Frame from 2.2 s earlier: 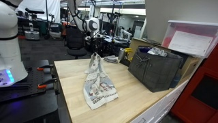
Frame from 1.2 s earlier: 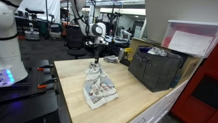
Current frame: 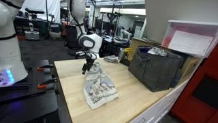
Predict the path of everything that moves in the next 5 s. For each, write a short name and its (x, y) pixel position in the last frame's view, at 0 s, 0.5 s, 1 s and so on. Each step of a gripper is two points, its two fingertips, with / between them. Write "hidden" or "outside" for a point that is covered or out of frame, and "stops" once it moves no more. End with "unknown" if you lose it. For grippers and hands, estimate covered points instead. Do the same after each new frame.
patterned tea towel: (99, 86) (99, 86) (99, 86) (98, 85) (96, 83) (91, 83) (89, 83) stops
gripper: (84, 74)/(88, 71) (84, 74)/(86, 72) (85, 72)/(85, 72) (84, 69)/(84, 69) (73, 58)/(73, 58) (66, 49)/(66, 49) (67, 46)/(67, 46) (78, 49)/(77, 49) (84, 57)/(82, 55) (84, 61)/(83, 60) (88, 63)/(88, 63)

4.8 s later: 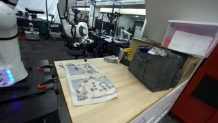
gripper: (86, 61)/(86, 61) (90, 64)/(90, 64) (91, 66)/(91, 66) (91, 66)/(91, 66) (91, 65)/(91, 65) (93, 64)/(93, 64) (95, 63)/(95, 63) (97, 61)/(97, 61) (102, 58)/(102, 57) (110, 61)/(110, 61) (115, 72)/(115, 72)

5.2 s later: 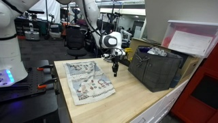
patterned tea towel: (88, 82) (88, 82) (88, 82) (88, 82) (89, 82) (91, 81) (94, 81) stops
gripper: (116, 76)/(116, 76) (114, 84)/(117, 82) (110, 85)/(117, 84) (110, 88)/(114, 88) (113, 88)/(113, 88) (117, 83)/(117, 83) (123, 81)/(124, 81) (126, 80)/(129, 80) (121, 80)/(124, 80) (104, 85)/(104, 85) (95, 93)/(95, 93)

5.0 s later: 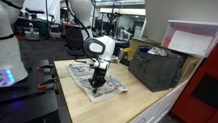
patterned tea towel: (95, 82) (95, 82) (95, 82) (95, 83) (95, 83) (96, 83) (96, 86) (96, 88) stops
gripper: (95, 93)/(95, 93) (90, 96)/(90, 96) (90, 99)/(90, 99) (91, 101)/(91, 101) (97, 97)/(97, 97) (93, 100)/(93, 100) (94, 102)/(94, 102) (90, 112)/(91, 112) (88, 113)/(89, 113) (95, 85)/(102, 83) (98, 64)/(103, 63)

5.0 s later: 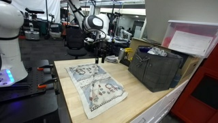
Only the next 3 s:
gripper: (98, 64)/(103, 63) (100, 56)/(101, 56) (100, 55)/(97, 53) (100, 50)/(94, 49) (100, 43)/(94, 42) (102, 33)/(97, 32) (102, 31)/(97, 30)

